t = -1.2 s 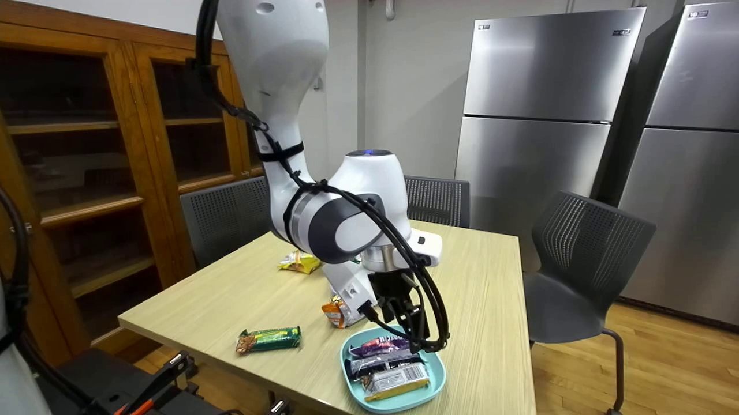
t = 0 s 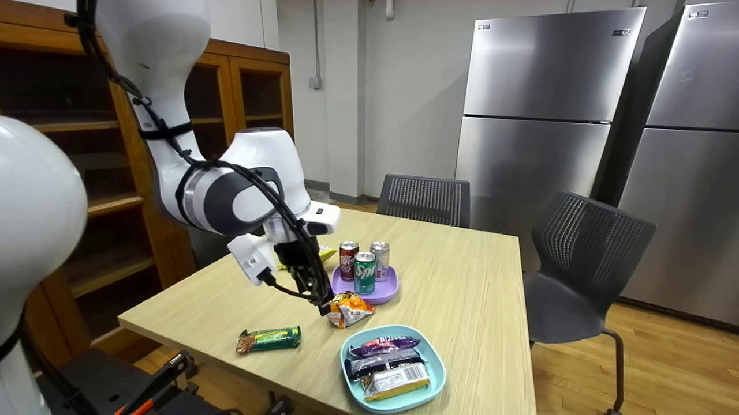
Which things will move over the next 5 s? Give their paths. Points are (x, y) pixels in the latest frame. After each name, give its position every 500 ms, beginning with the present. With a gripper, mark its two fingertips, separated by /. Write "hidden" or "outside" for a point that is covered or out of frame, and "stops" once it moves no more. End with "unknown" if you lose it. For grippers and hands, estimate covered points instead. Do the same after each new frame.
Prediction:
green granola bar: (269, 339) (269, 339) (269, 339) (269, 339) (269, 339) (269, 339) (269, 339) (269, 337) (271, 322) (287, 304) (321, 310)
gripper: (327, 311)/(304, 292) (301, 310)/(282, 290) (288, 312)/(271, 290) (277, 323)/(262, 300) (269, 339)/(255, 313) (272, 352)/(260, 325) (276, 350)/(264, 324) (280, 348)/(269, 324) (281, 326)/(276, 316) (294, 305)/(289, 294) (333, 313)/(328, 301)

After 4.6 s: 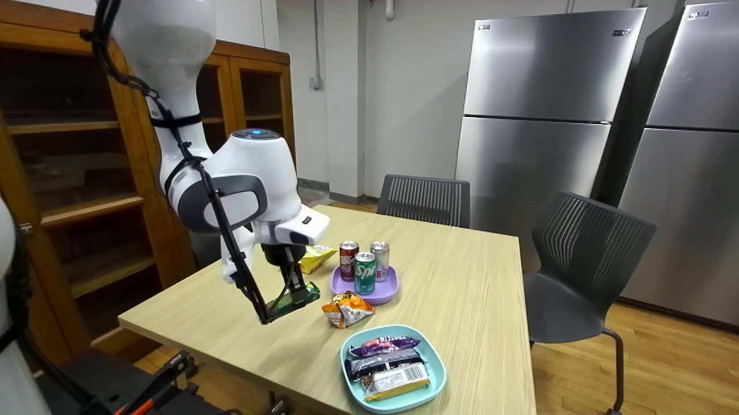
green granola bar: (291, 301) (329, 312) (348, 325) (366, 338) (385, 352) (386, 354) stops
gripper: (300, 305)/(295, 295) (341, 316)/(336, 304) (368, 327)/(362, 314) (395, 337)/(388, 324) (399, 356)/(393, 343) (401, 364)/(391, 345) (406, 360)/(388, 329) (400, 331)/(381, 303) (377, 296)/(354, 274) (349, 259)/(322, 245) (303, 225)/(273, 217)

